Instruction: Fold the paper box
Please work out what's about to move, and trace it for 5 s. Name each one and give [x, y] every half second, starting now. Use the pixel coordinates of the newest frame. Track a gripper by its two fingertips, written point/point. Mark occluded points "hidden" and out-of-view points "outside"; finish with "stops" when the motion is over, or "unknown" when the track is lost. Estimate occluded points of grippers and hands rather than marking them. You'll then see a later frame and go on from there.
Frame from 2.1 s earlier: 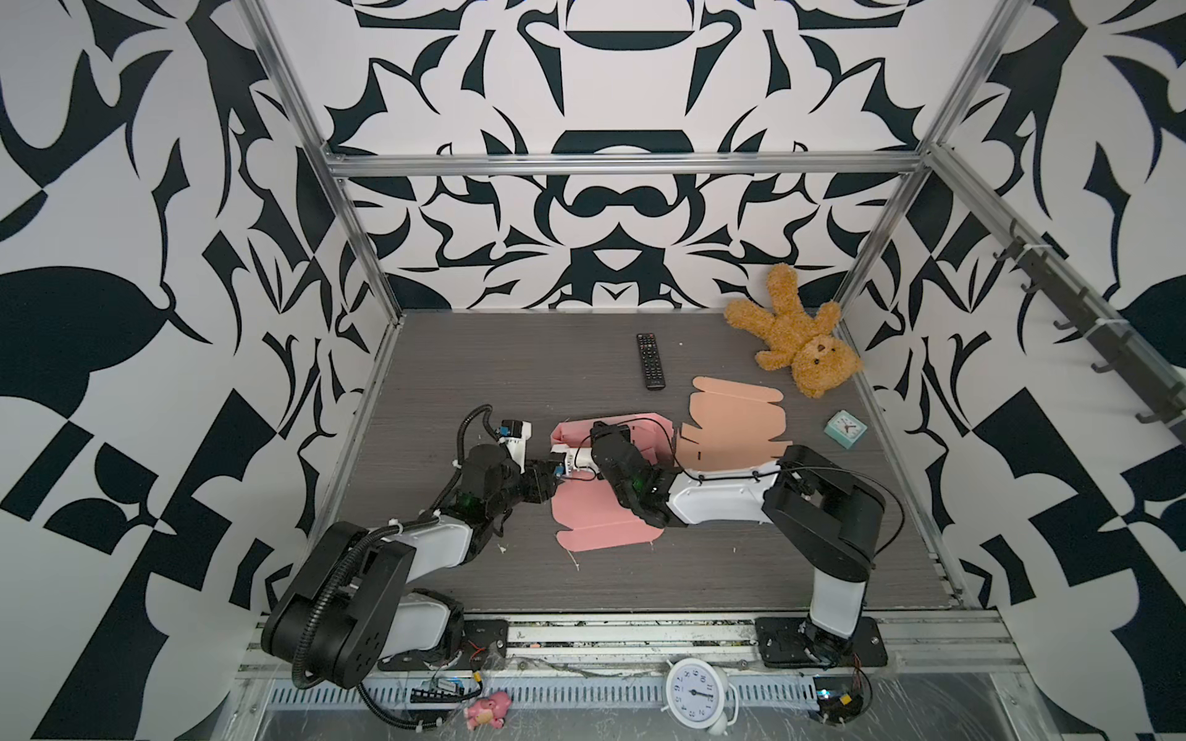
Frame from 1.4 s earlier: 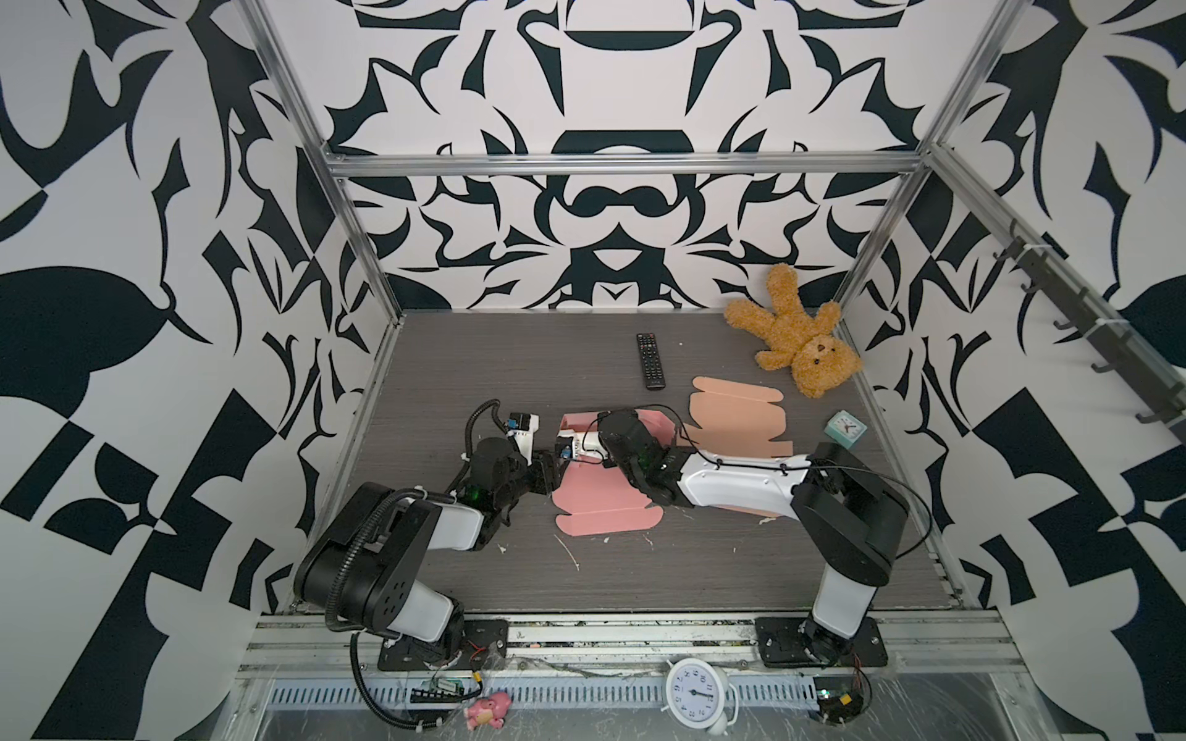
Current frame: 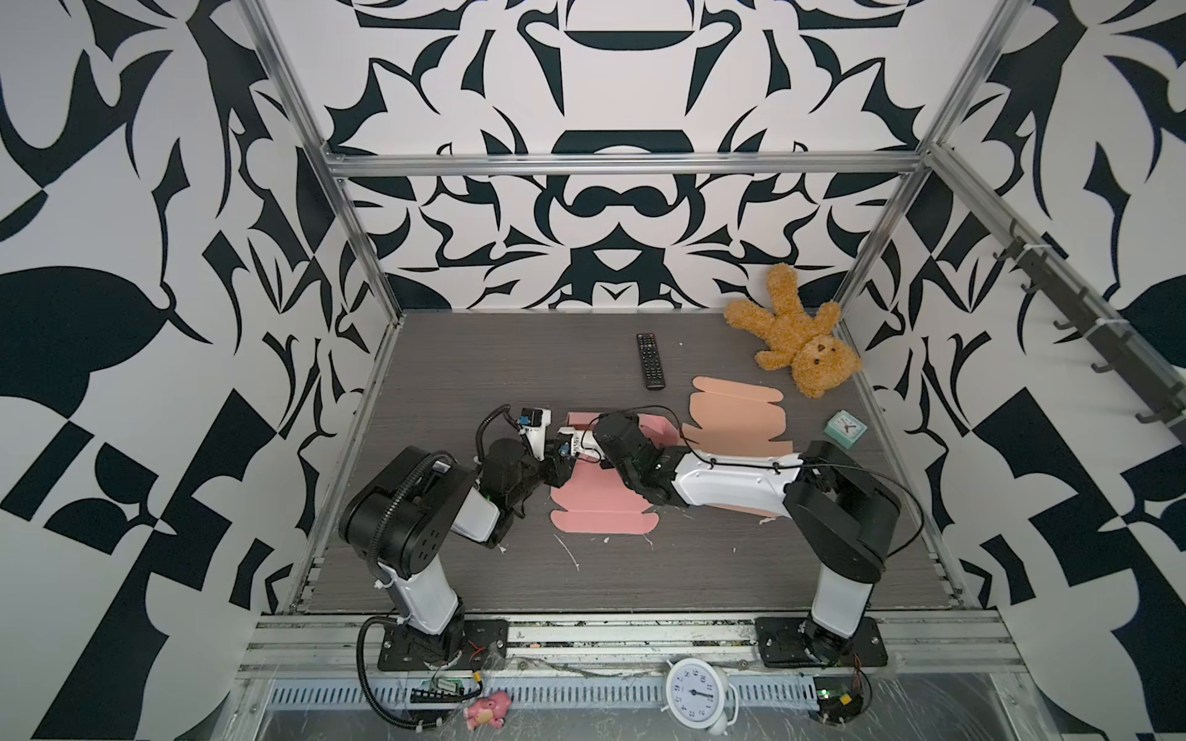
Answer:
pink paper box: [610, 471] [600, 476] [595, 482] [596, 482] [597, 482] [597, 482] [591, 486] stops
robot's right gripper: [603, 420]/[604, 419] [601, 429]/[602, 426] [598, 450]/[600, 435] [585, 461]/[597, 430] [592, 402]/[609, 391] [581, 423]/[596, 417] [576, 437]/[588, 436] stops

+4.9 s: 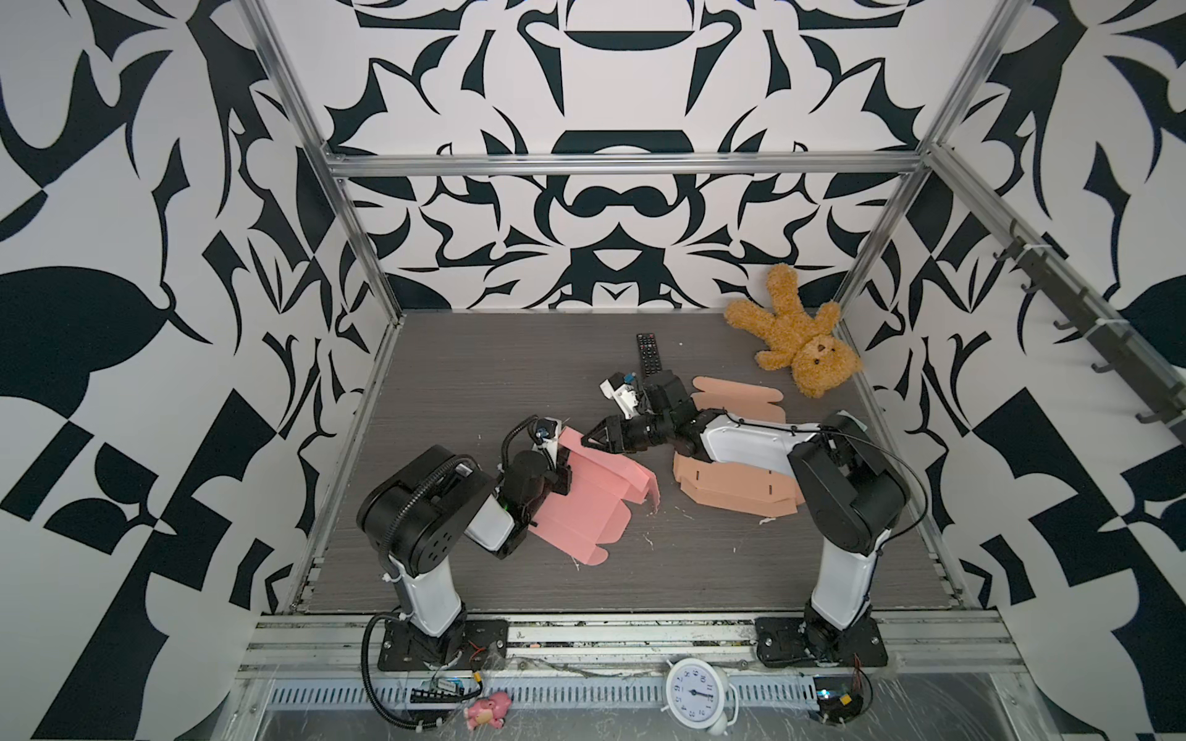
robot's left gripper: [558, 444]/[568, 447] [559, 446]/[566, 448] [559, 439]/[568, 442] [561, 441]/[567, 442] [550, 449]/[556, 449] [543, 461]/[549, 461] [541, 464]/[547, 463] [542, 464]/[547, 463] [541, 461]/[546, 461] [536, 460]/[541, 459] [533, 445]/[536, 444]
robot's right gripper: [582, 442]/[591, 443] [582, 442]/[591, 442] [582, 443]/[591, 443] [589, 439]/[602, 438] [621, 439]/[631, 434] [640, 449]/[646, 446] [627, 446]/[632, 442] [619, 452]/[624, 448] [610, 445]/[615, 441] [627, 444]/[633, 439] [643, 467]/[644, 466]

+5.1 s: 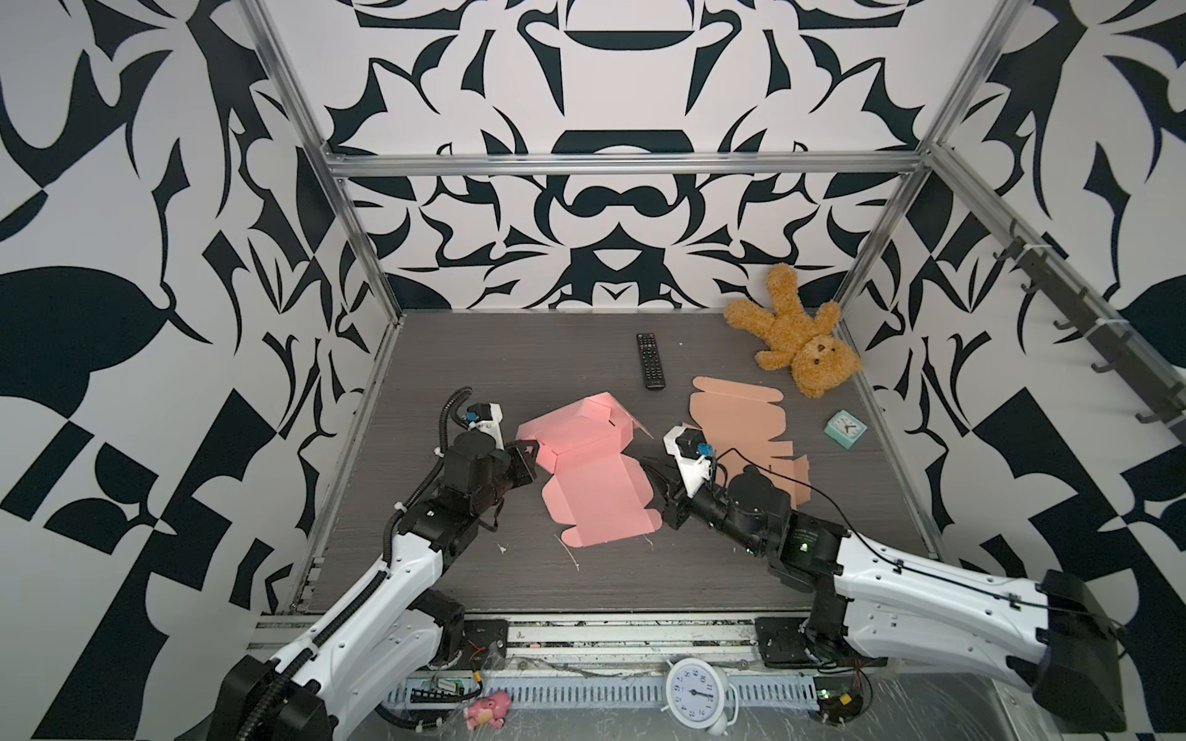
robot's right gripper: [642, 460]/[643, 459] [629, 439]/[630, 438] [617, 439]/[618, 438] [627, 449]/[639, 439] [660, 413]/[675, 399] [633, 423]/[639, 410] [621, 438]/[626, 422] [606, 448]/[614, 432] [595, 449]/[605, 435] [579, 447]/[592, 432] [573, 437]/[588, 422]

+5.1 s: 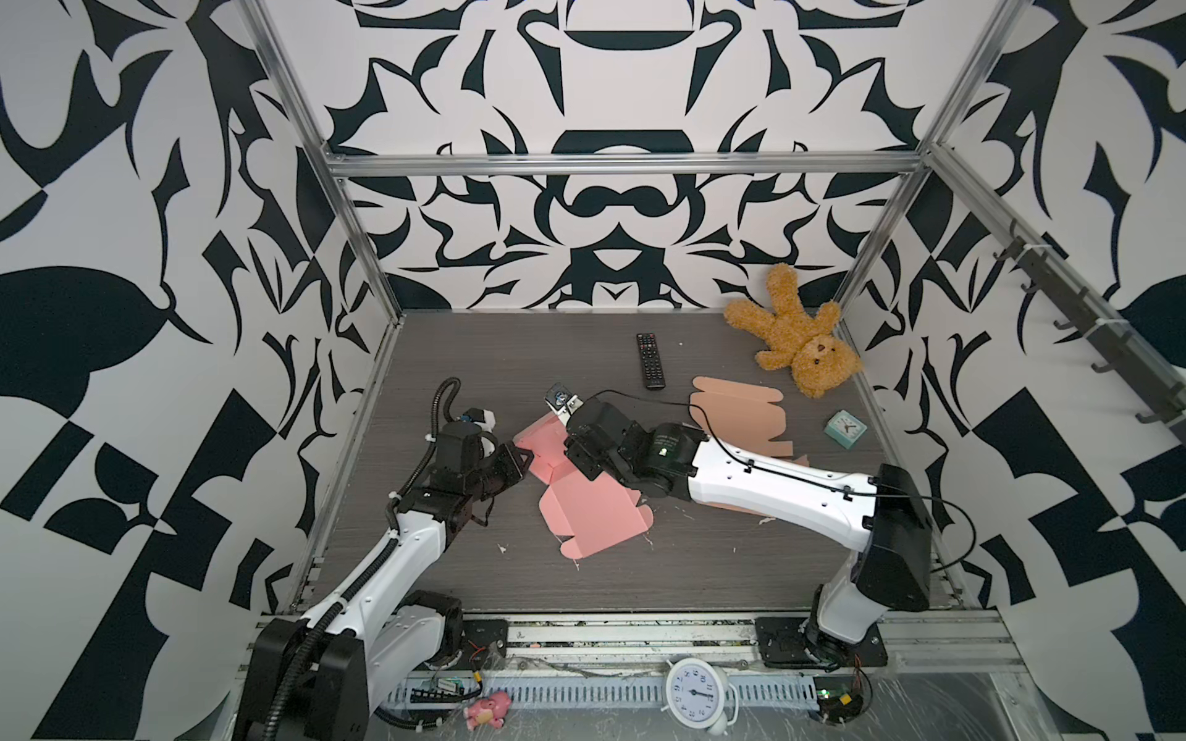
pink paper box: [584, 484] [585, 472] [588, 463] [592, 461] [595, 460] [594, 461] [593, 463] [591, 471] [591, 484] [590, 496] [588, 497]
robot's left gripper: [529, 457]/[532, 455] [530, 454]/[533, 452] [533, 446]/[536, 444] [540, 447]/[543, 445] [541, 445]/[544, 443] [541, 445]/[544, 443] [541, 445]/[544, 443] [540, 445]/[543, 443] [540, 452]/[545, 450] [555, 450]/[561, 451] [564, 445]/[569, 447]
robot's right gripper: [571, 435]/[586, 420] [577, 418]/[584, 411] [577, 406]/[585, 398] [589, 394]/[590, 393] [587, 394]/[592, 389] [590, 392]/[592, 390] [586, 397]/[593, 389] [585, 413]/[605, 393] [615, 412]/[643, 394] [599, 438]/[622, 421] [595, 451]/[615, 433]

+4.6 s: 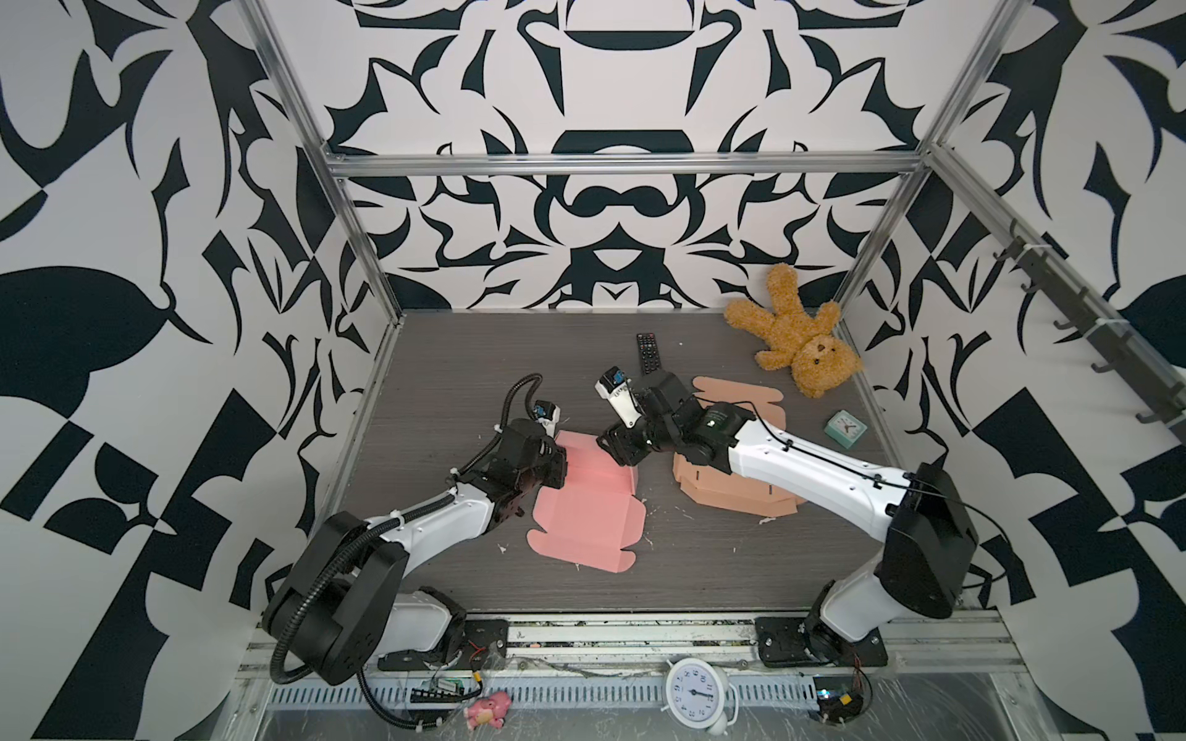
pink paper box: [589, 498] [587, 496] [586, 495] [585, 495] [578, 495] [578, 493] [584, 487] [589, 480] stops
robot's left gripper: [559, 450]/[564, 451] [565, 444]/[570, 446] [562, 441]/[569, 443] [557, 448]/[568, 450] [551, 456]/[567, 458] [544, 470]/[561, 470] [535, 474]/[557, 474] [525, 480]/[554, 479] [506, 485]/[551, 478] [524, 507]/[556, 493] [543, 496]/[557, 485]
robot's right gripper: [598, 442]/[620, 425] [594, 453]/[615, 436] [599, 449]/[619, 433] [592, 448]/[611, 431] [592, 448]/[606, 434] [598, 445]/[611, 434] [614, 446]/[627, 438] [623, 445]/[635, 438] stops

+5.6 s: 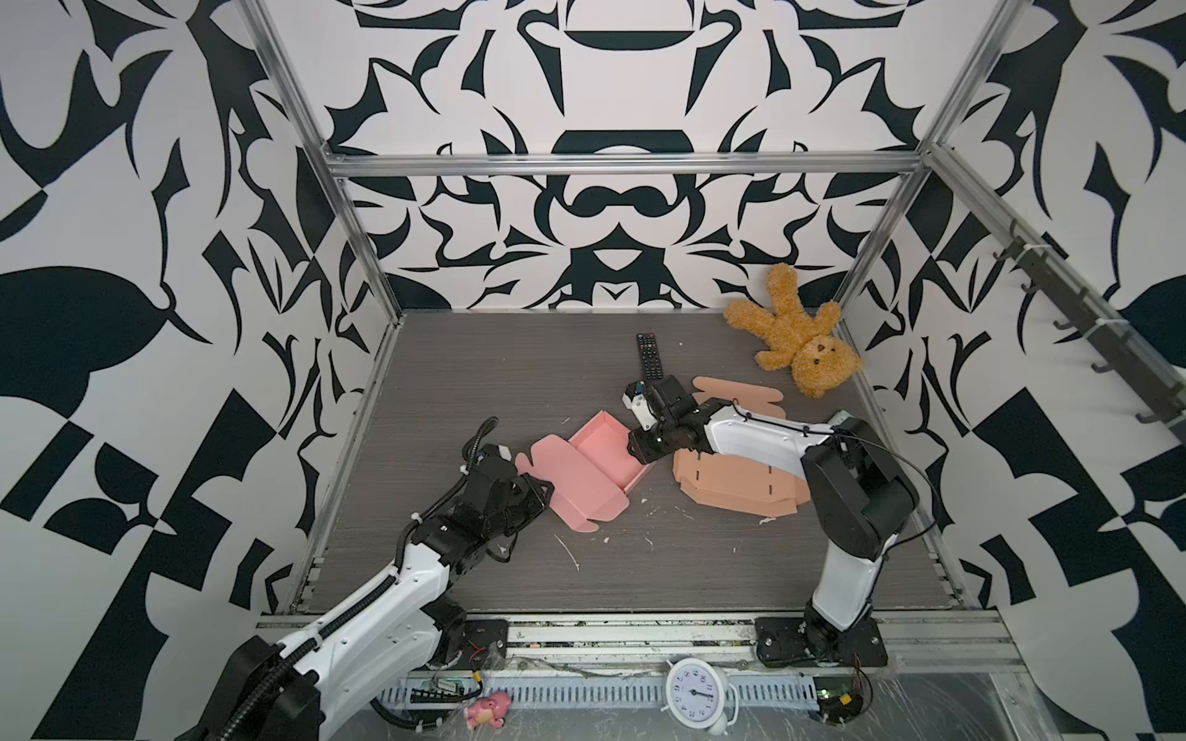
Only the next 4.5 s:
pink paper box: [587, 472] [586, 476] [587, 483] [587, 489] [583, 493] [578, 498] [574, 504] stops
robot's left gripper: [546, 491]/[552, 486] [541, 493]/[546, 489] [536, 487]/[540, 486] [537, 482]/[541, 481] [543, 473]/[548, 473] [549, 467]/[555, 468] stops
robot's right gripper: [629, 450]/[644, 443] [634, 446]/[653, 438] [635, 442]/[656, 434] [602, 454]/[622, 434] [589, 445]/[603, 414] [583, 431]/[588, 400] [581, 448]/[581, 419] [577, 450]/[576, 423] [576, 457]/[574, 439] [577, 456]/[576, 447]

